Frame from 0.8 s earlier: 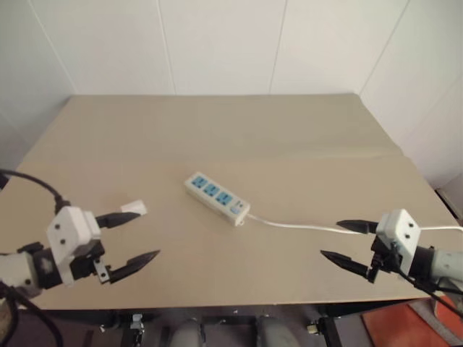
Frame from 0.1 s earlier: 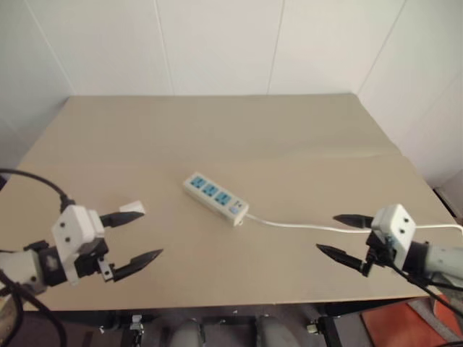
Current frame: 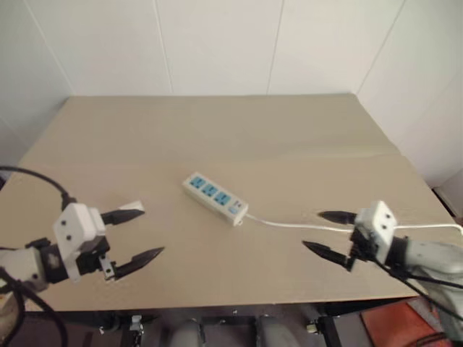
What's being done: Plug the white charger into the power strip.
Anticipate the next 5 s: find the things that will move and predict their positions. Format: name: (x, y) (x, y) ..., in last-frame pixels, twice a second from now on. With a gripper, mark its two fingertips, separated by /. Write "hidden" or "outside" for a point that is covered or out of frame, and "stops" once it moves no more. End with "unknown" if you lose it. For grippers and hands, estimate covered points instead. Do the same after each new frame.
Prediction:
white power strip with blue sockets: (216, 199) (216, 199) (212, 200) (209, 200) (206, 201) (206, 201) (223, 217) (228, 234) (225, 241) stops
left gripper: (145, 212)/(165, 247) (153, 209)/(170, 244) (154, 208)/(171, 244) (155, 208)/(172, 243) (156, 207)/(172, 243) (155, 207)/(171, 242) (147, 186)/(159, 222) (140, 163)/(148, 193) (135, 176)/(146, 202) (130, 198)/(145, 220) (130, 202)/(142, 219)
right gripper: (317, 214)/(302, 241) (250, 192)/(232, 213) (241, 194)/(224, 214) (231, 196)/(215, 216) (225, 197)/(209, 217) (225, 198)/(210, 217) (245, 208)/(234, 232) (251, 220)/(244, 249) (248, 227)/(241, 257) (249, 231)/(242, 261) (249, 232)/(242, 261)

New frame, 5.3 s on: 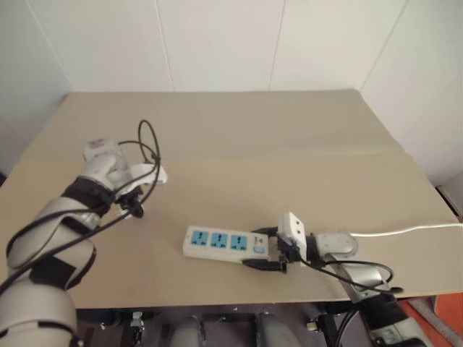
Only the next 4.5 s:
white charger: (130, 210) (183, 177) (217, 184) (231, 213) (240, 233) (238, 236) (236, 240) (234, 243) stops
left gripper: (131, 205)/(140, 218) (187, 168)/(193, 182) (220, 173)/(227, 187) (235, 202)/(242, 216) (245, 222)/(251, 237) (243, 226)/(248, 241) (241, 229)/(246, 245) (239, 233)/(244, 249) (234, 232)/(237, 254) (216, 228)/(216, 258)

